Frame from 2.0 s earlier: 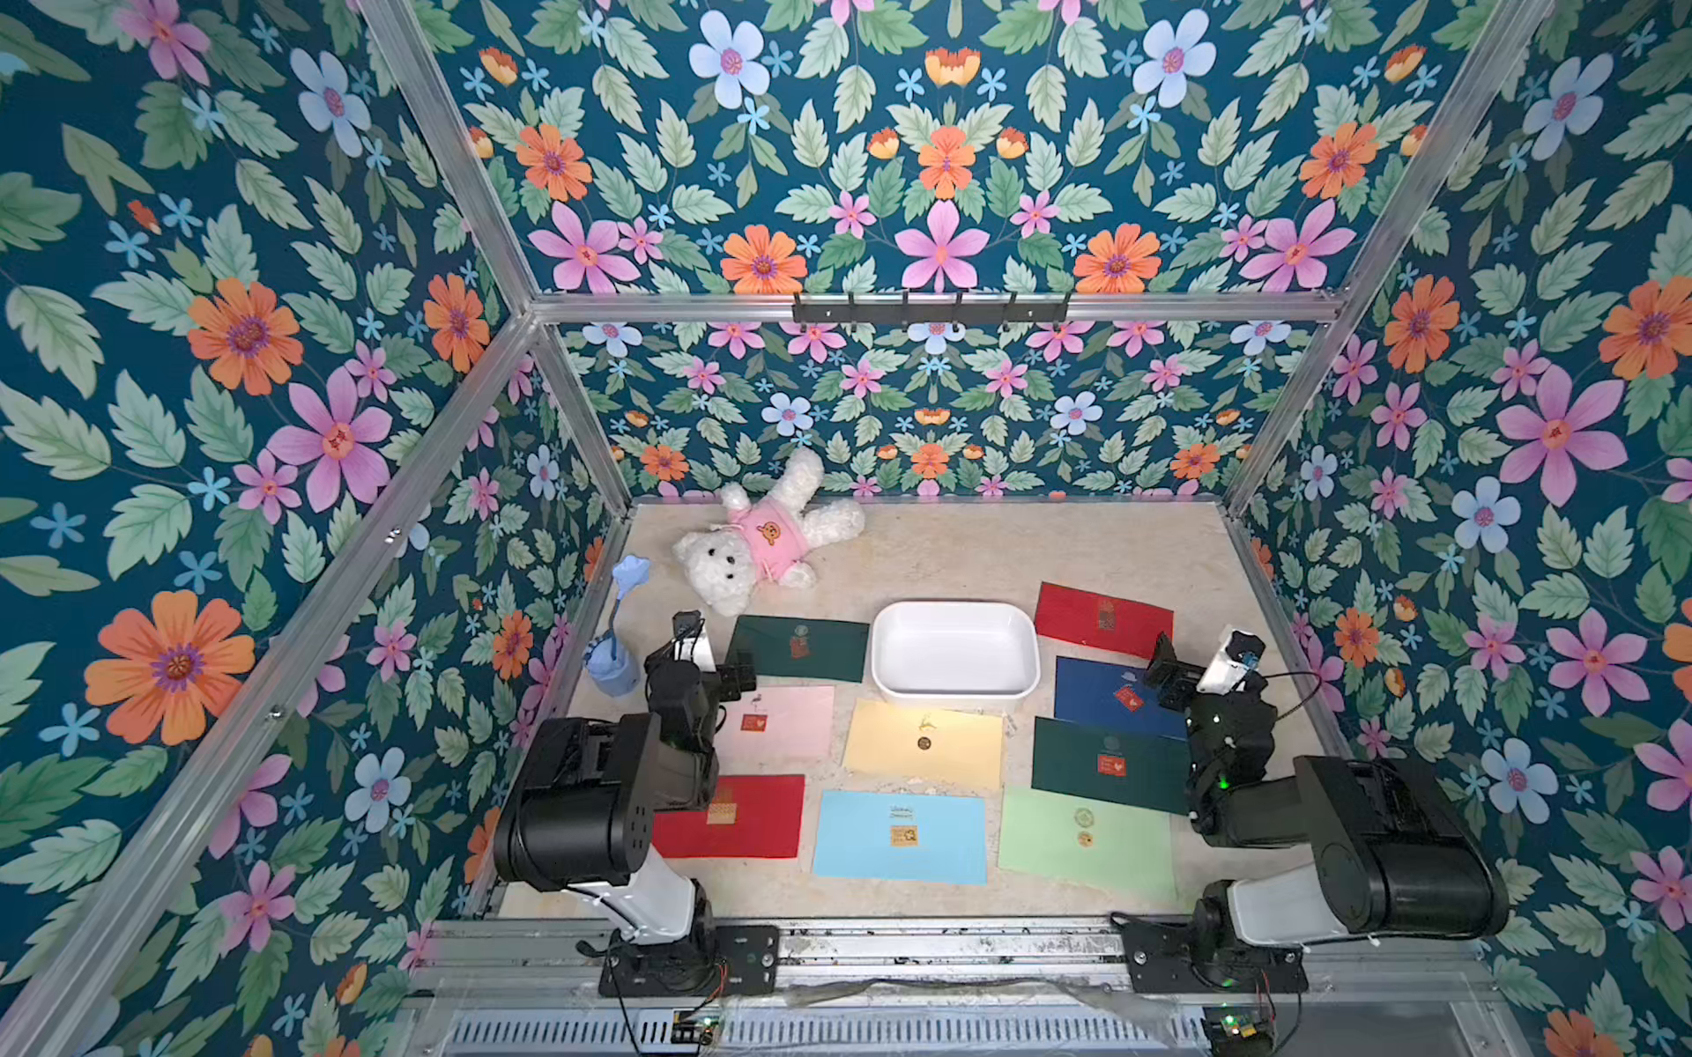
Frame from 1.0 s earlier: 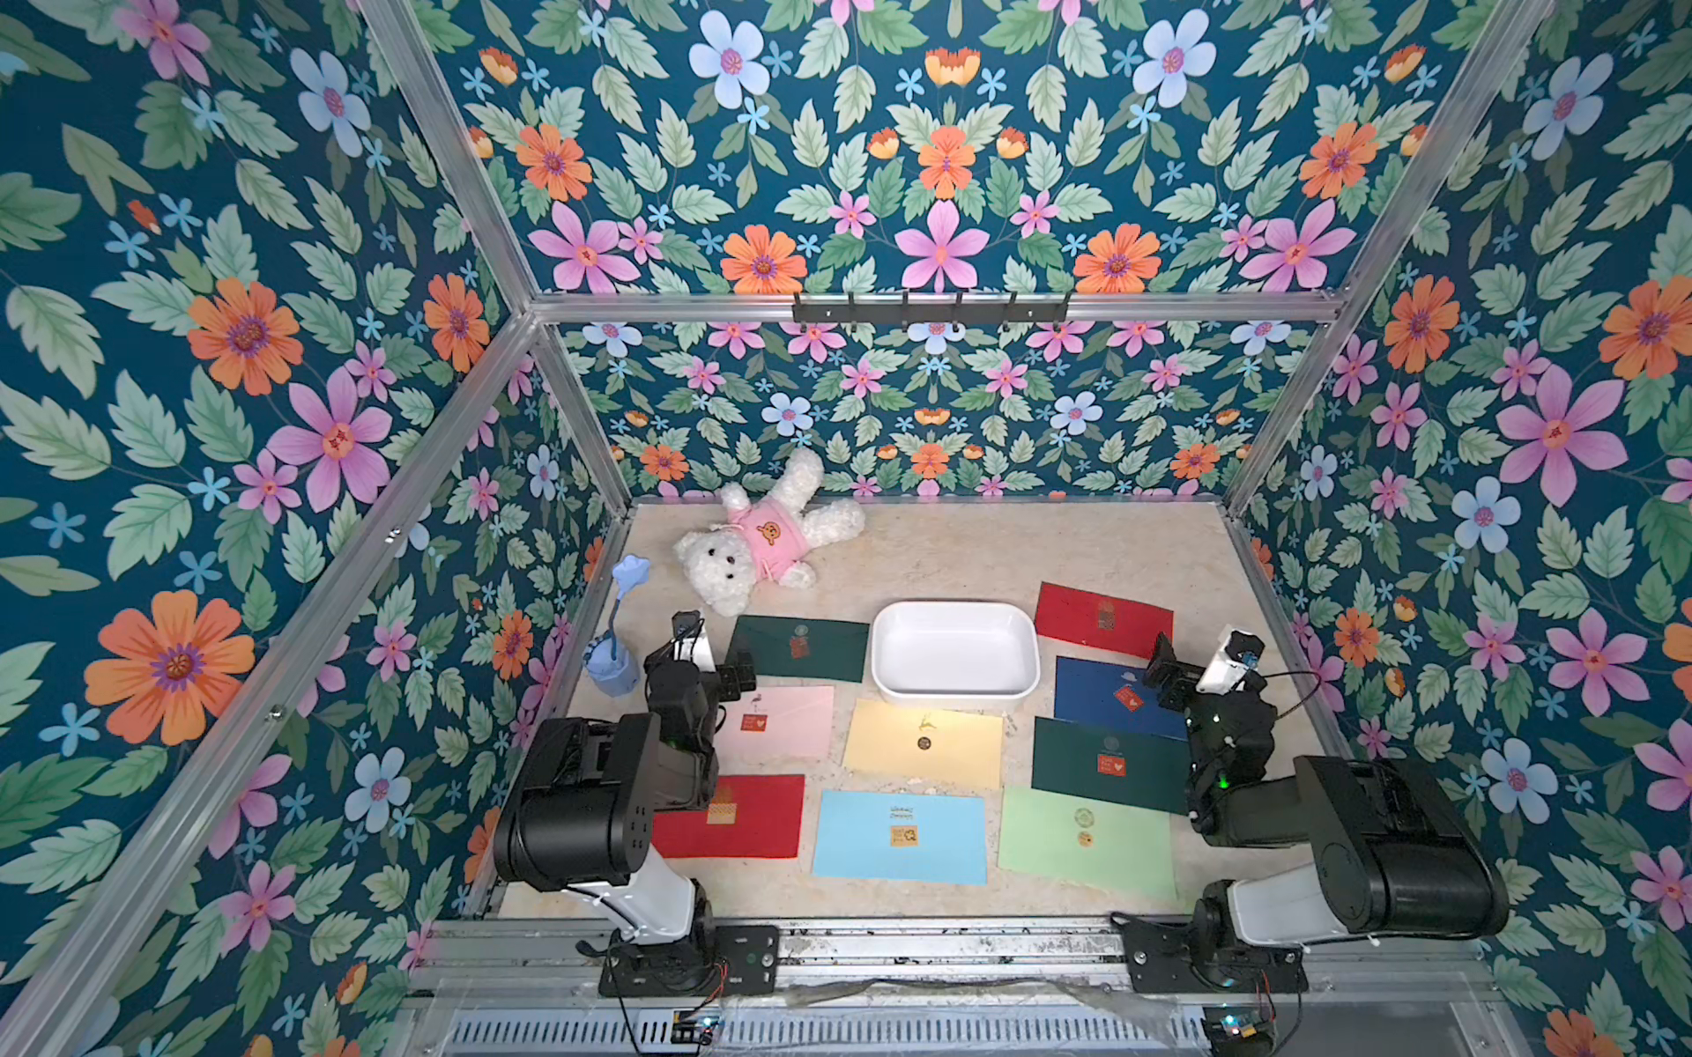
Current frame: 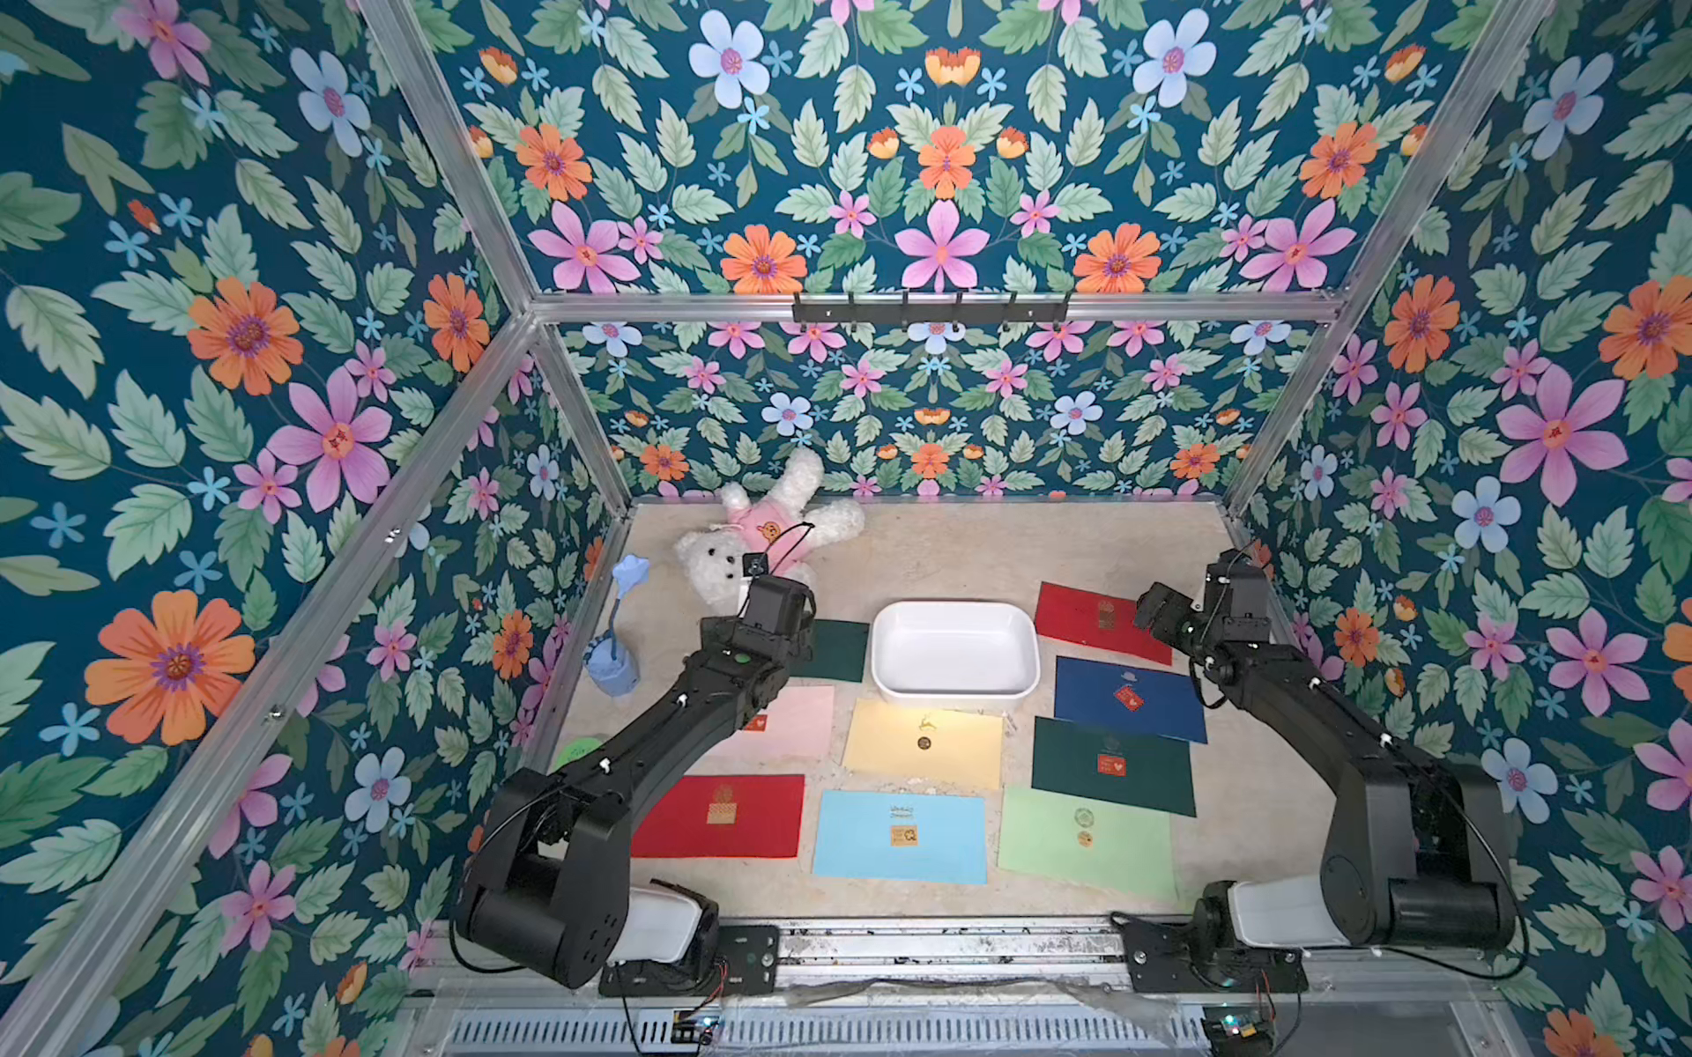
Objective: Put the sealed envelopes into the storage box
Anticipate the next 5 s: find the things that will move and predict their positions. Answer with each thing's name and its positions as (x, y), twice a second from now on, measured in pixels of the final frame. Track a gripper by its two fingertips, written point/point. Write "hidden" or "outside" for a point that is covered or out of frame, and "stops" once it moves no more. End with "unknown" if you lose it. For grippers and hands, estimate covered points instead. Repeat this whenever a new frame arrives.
robot's left gripper: (723, 626)/(789, 620) (809, 604)/(874, 606) (827, 614)/(891, 614) (810, 709)/(874, 710) (817, 707)/(880, 704) (814, 695)/(879, 692) (818, 690)/(882, 687) (817, 690)/(881, 688) (815, 700)/(879, 698) (846, 703)/(900, 705) (888, 715)/(933, 720)
robot's right gripper: (1143, 599)/(1198, 627) (1129, 602)/(1185, 626) (1115, 604)/(1175, 622) (1080, 664)/(1137, 680) (1033, 681)/(1075, 691) (1034, 641)/(1062, 649) (1030, 652)/(1043, 655) (1026, 645)/(1031, 646) (1020, 624)/(1037, 628) (1021, 675)/(1057, 682) (985, 761)/(1014, 774)

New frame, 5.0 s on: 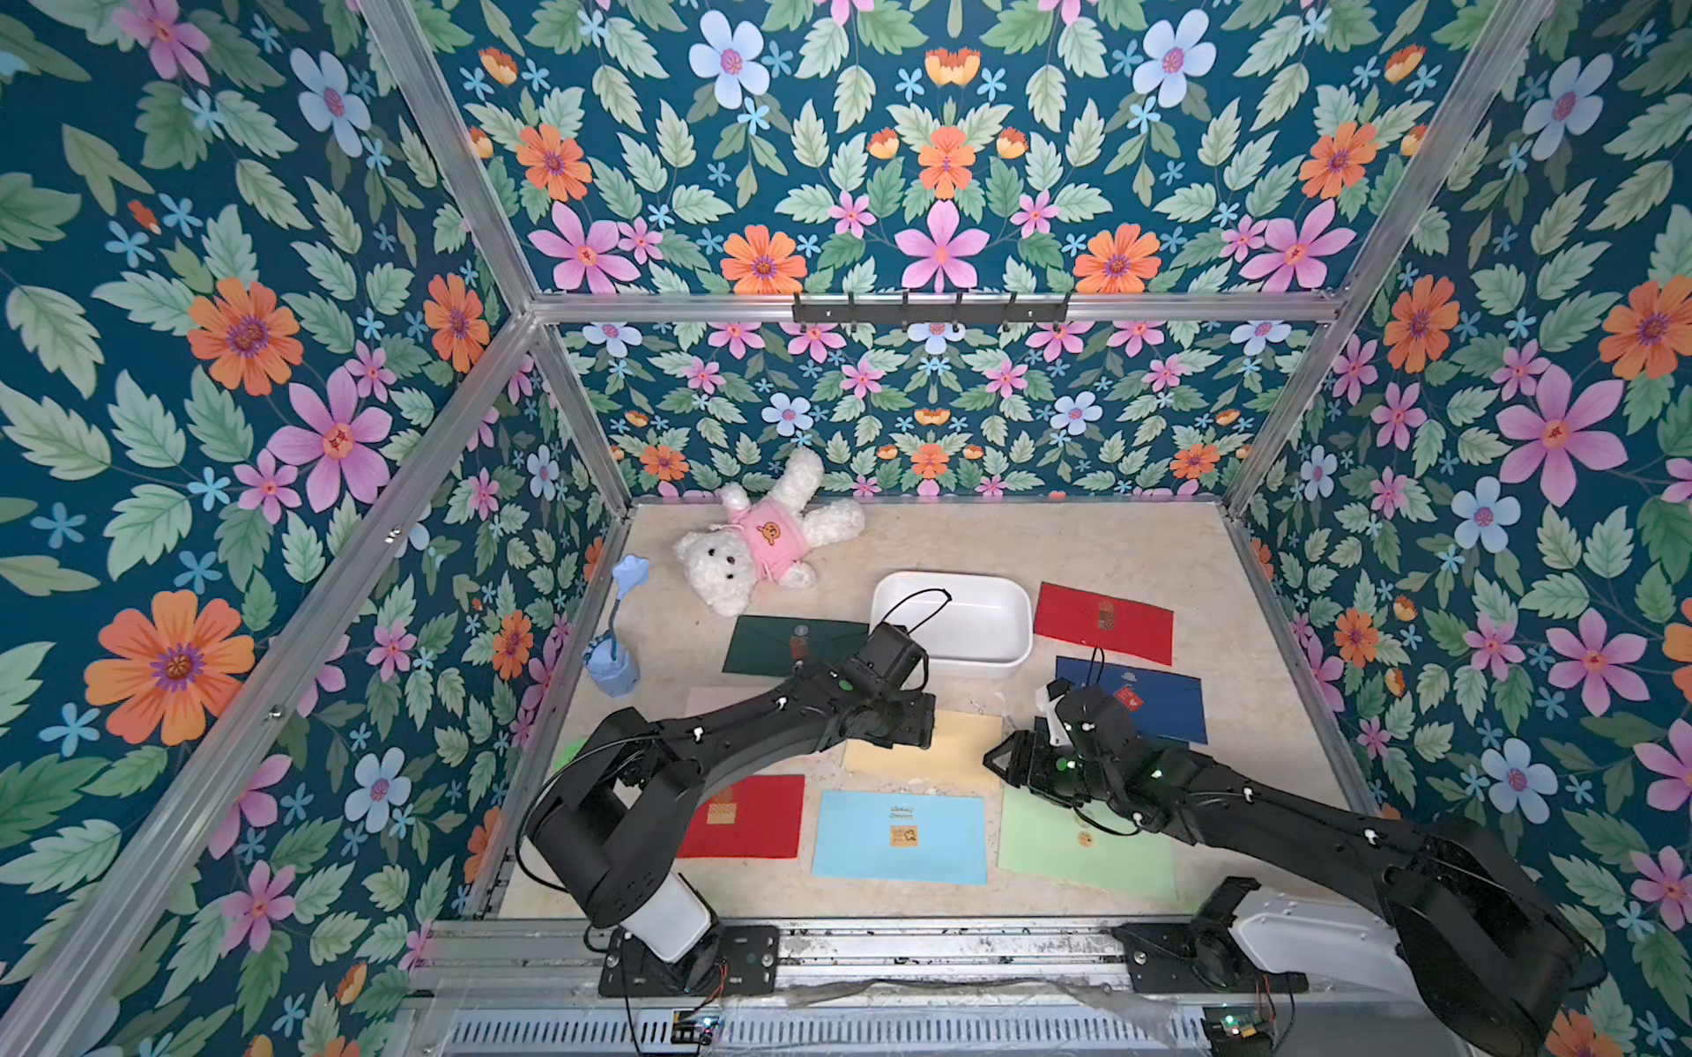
robot's right gripper: (985, 761)/(1014, 774) (965, 775)/(994, 792) (974, 779)/(1004, 797) (977, 763)/(1006, 783) (988, 768)/(1016, 785) (1010, 801)/(1045, 816) (1038, 832)/(1081, 848) (1040, 844)/(1084, 853) (1041, 851)/(1084, 854) stops

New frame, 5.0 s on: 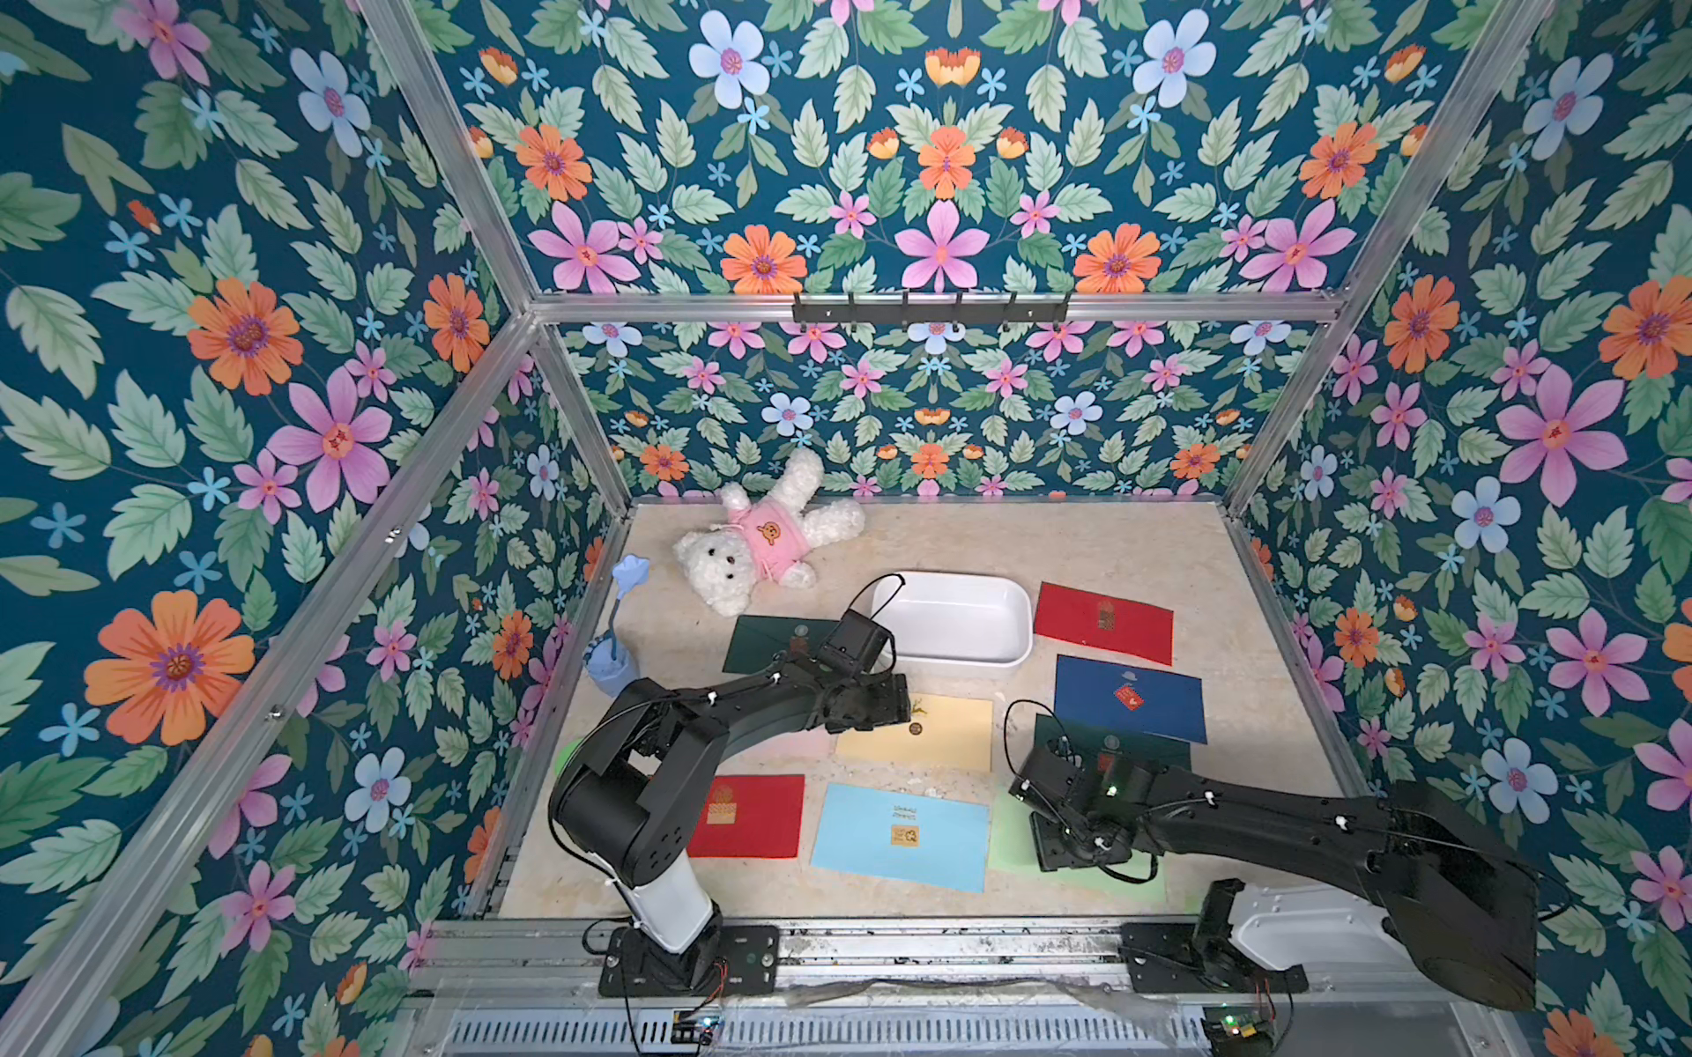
robot's right gripper: (1048, 859)/(1090, 854) (1048, 857)/(1096, 851) (1006, 787)/(1053, 788) (973, 763)/(1007, 776) (966, 763)/(997, 777) (966, 759)/(991, 774) (968, 755)/(988, 768) (989, 756)/(994, 760) stops

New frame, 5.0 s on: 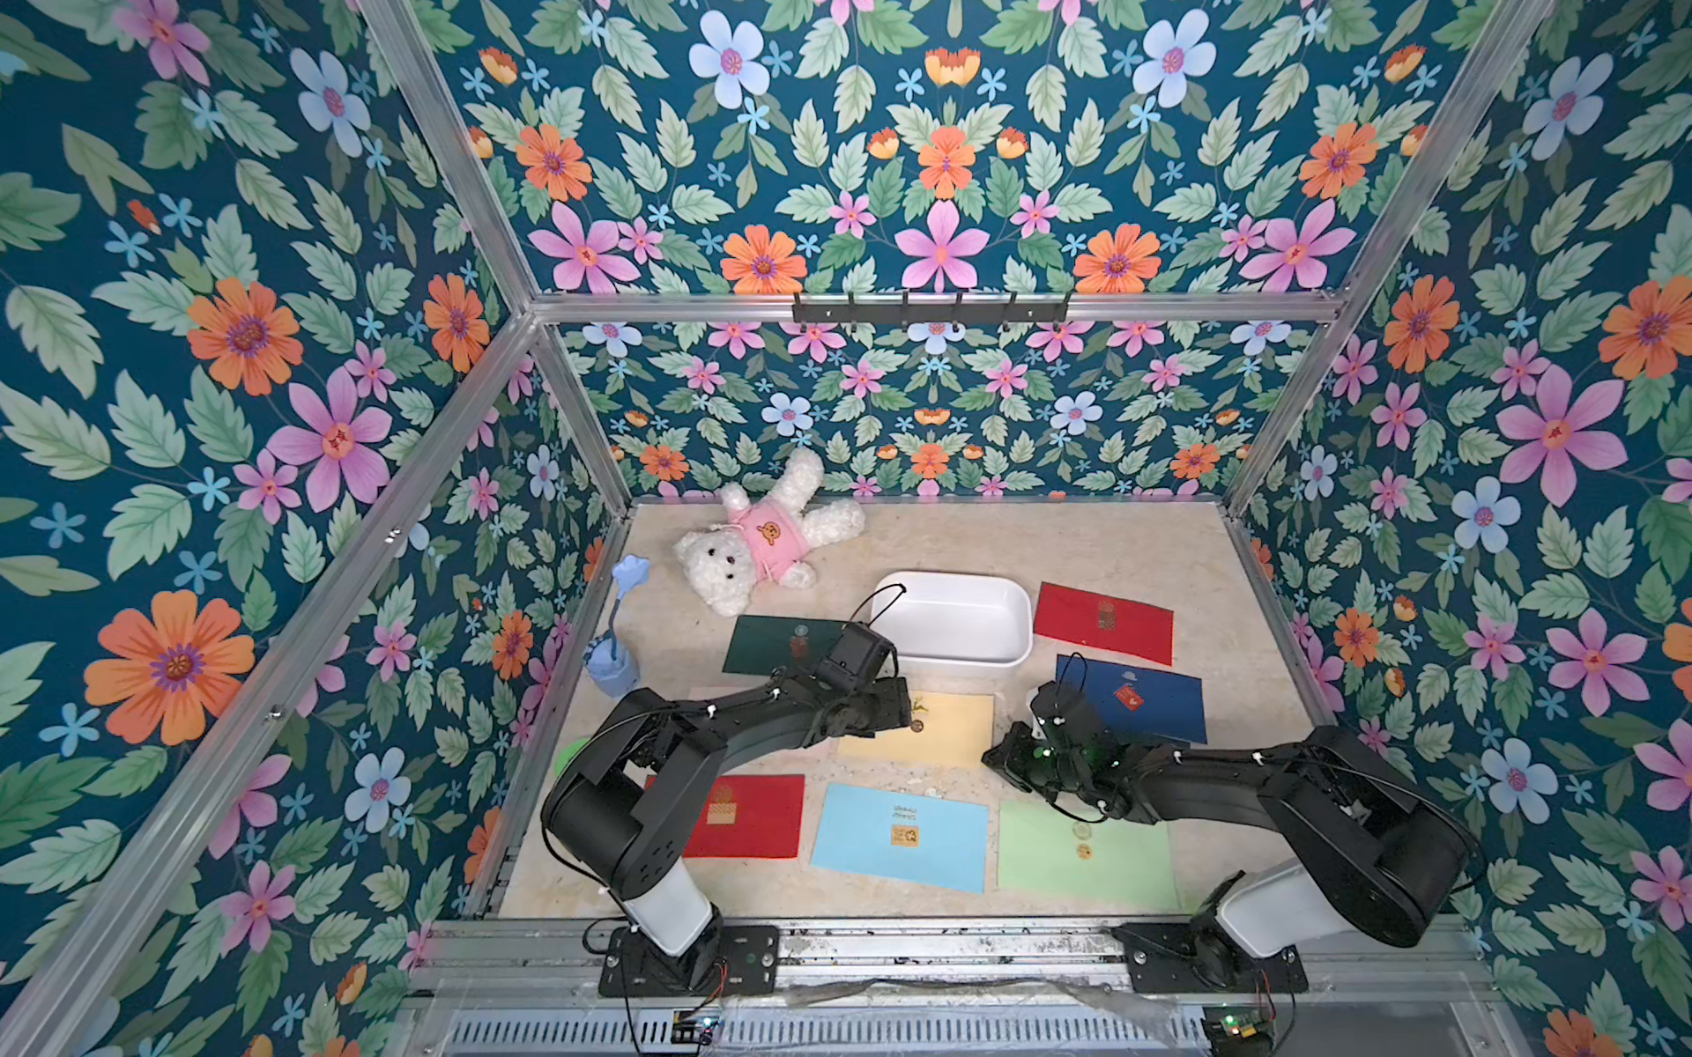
yellow envelope: (915, 727) (927, 715) (939, 703) (933, 679) (925, 680) (917, 682) (916, 661) (910, 629) (906, 604) (910, 586) (915, 593)
robot's left gripper: (867, 717)/(911, 709) (876, 691)/(926, 686) (870, 652)/(915, 678) (900, 627)/(914, 662) (911, 635)/(917, 665) (915, 651)/(918, 663) (915, 639)/(915, 641) (904, 604)/(905, 605) (895, 591)/(896, 592) (893, 566)/(894, 568) (916, 585)/(917, 586)
robot's right gripper: (983, 758)/(984, 758) (992, 744)/(993, 745) (1006, 718)/(1007, 718) (998, 690)/(999, 690) (991, 686)/(992, 685) (986, 677)/(988, 676) (1013, 658)/(1046, 648) (1032, 631)/(1064, 636) (1016, 628)/(1037, 631) stops

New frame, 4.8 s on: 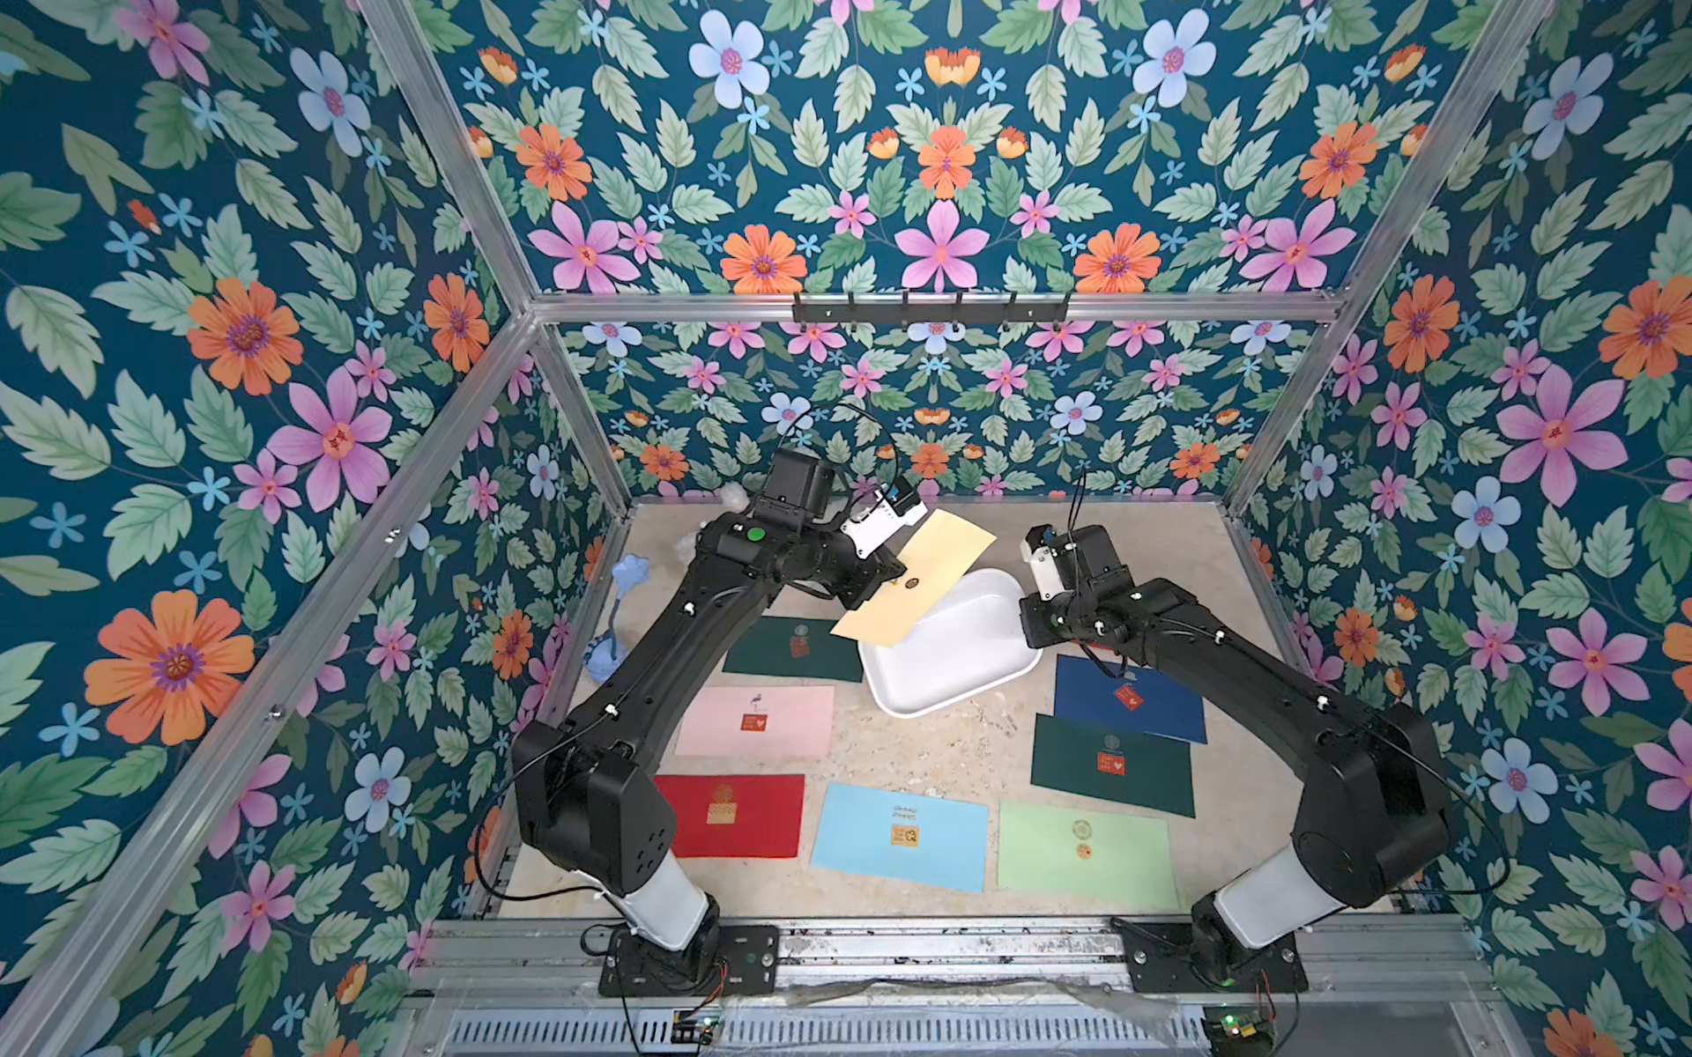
white storage box: (949, 642) (947, 660) (944, 678) (939, 688) (936, 685) (952, 639) (952, 621) stops
yellow envelope: (912, 576) (919, 618) (926, 660) (928, 680) (931, 684) (949, 639) (952, 624) stops
light blue envelope: (901, 835) (901, 835) (901, 835) (901, 835) (901, 835) (901, 835) (901, 835) (901, 835) (901, 835) (909, 822) (927, 789)
robot's left gripper: (906, 565)/(907, 566) (917, 620)/(918, 621) (926, 640)/(926, 641) (929, 638)/(932, 648) (919, 597)/(928, 615) (867, 553)/(890, 568) (834, 642)/(860, 647) (834, 718)/(858, 719) (873, 791)/(896, 795) (899, 796)/(921, 799) (914, 767)/(936, 769)
robot's right gripper: (1026, 615)/(1030, 614) (1021, 631)/(1025, 630) (1016, 636)/(1020, 635) (1012, 646)/(1015, 644) (1009, 651)/(1012, 649) (1028, 630)/(1032, 631) (1029, 625)/(1033, 626) (1016, 641)/(1047, 644) (1006, 737)/(1037, 741) stops

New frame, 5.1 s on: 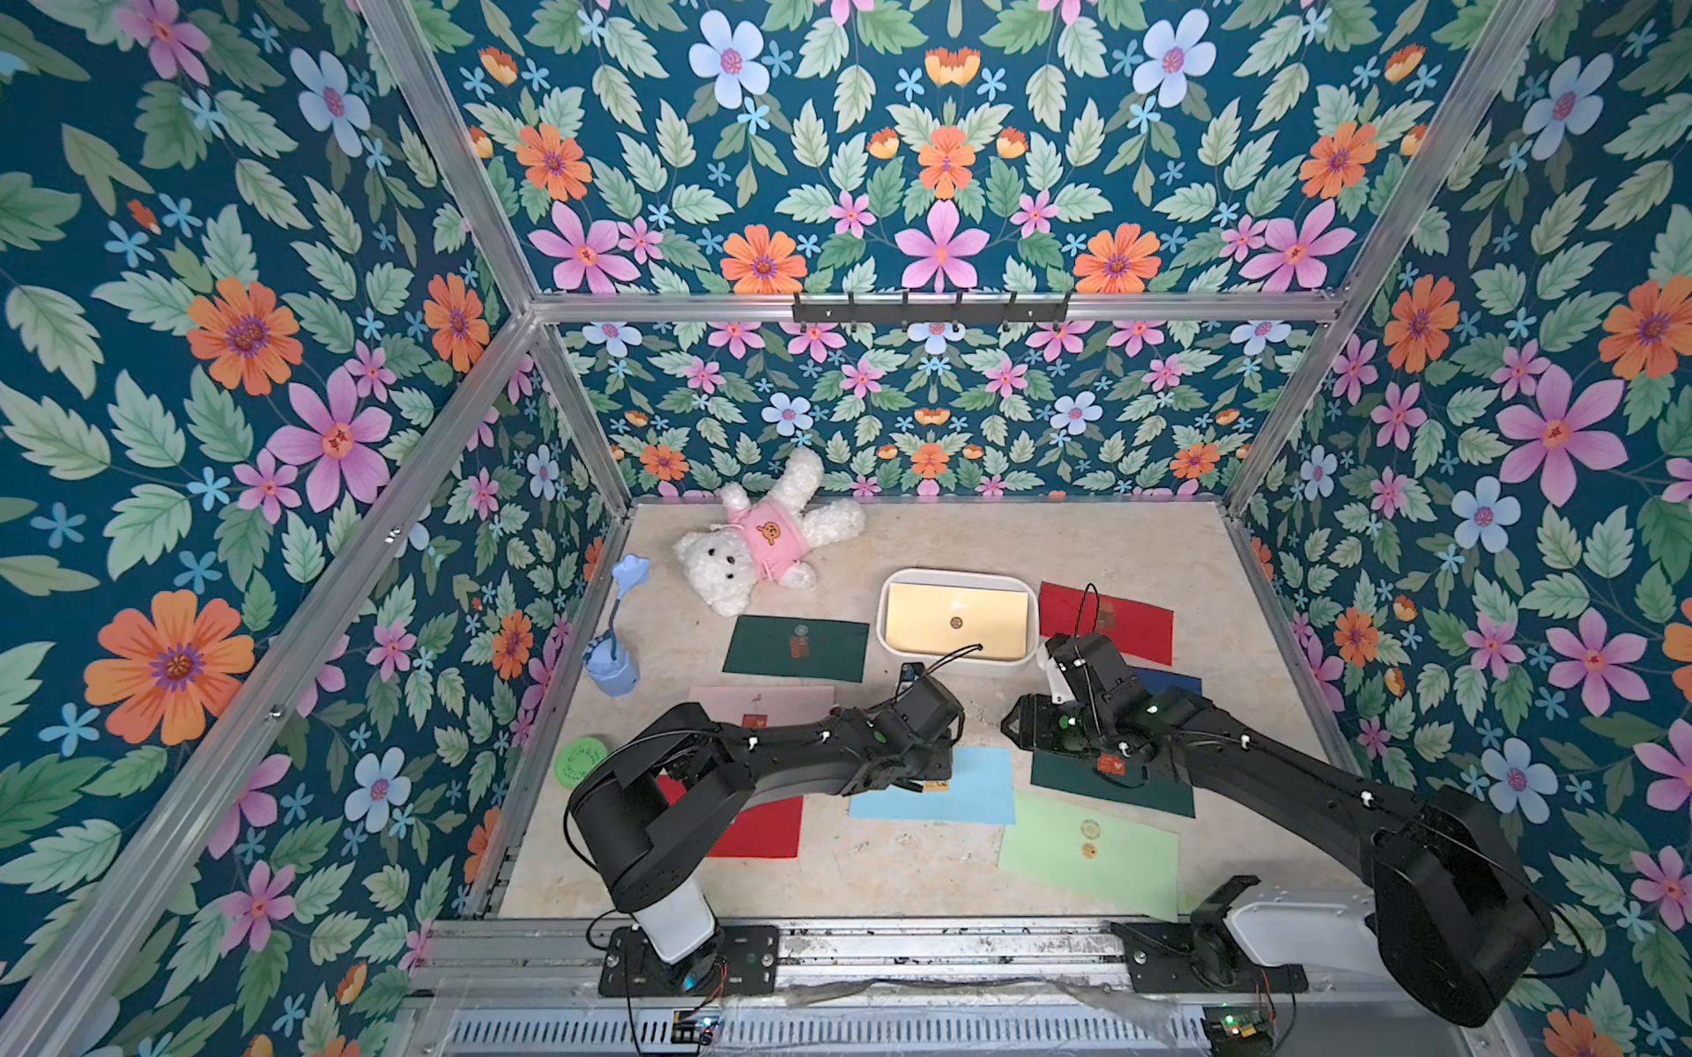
light blue envelope: (931, 782) (923, 758) (917, 746) (915, 743) (915, 743) (915, 740) (923, 721) (926, 710) stops
robot's left gripper: (917, 756)/(939, 756) (904, 729)/(925, 726) (896, 723)/(916, 719) (896, 722)/(916, 717) (898, 720)/(917, 716) (900, 721)/(919, 717) (911, 669)/(936, 670) (882, 664)/(902, 679) (903, 656)/(915, 678) (906, 676)/(914, 696) (910, 686)/(910, 687)
robot's right gripper: (1002, 727)/(1033, 732) (1002, 755)/(1032, 763) (978, 751)/(1005, 762) (977, 760)/(1003, 771) (974, 757)/(995, 768) (987, 761)/(988, 762) (993, 733)/(994, 733) (999, 709)/(1000, 709) (990, 706)/(991, 706) (982, 701)/(983, 701) (982, 683)/(997, 675)

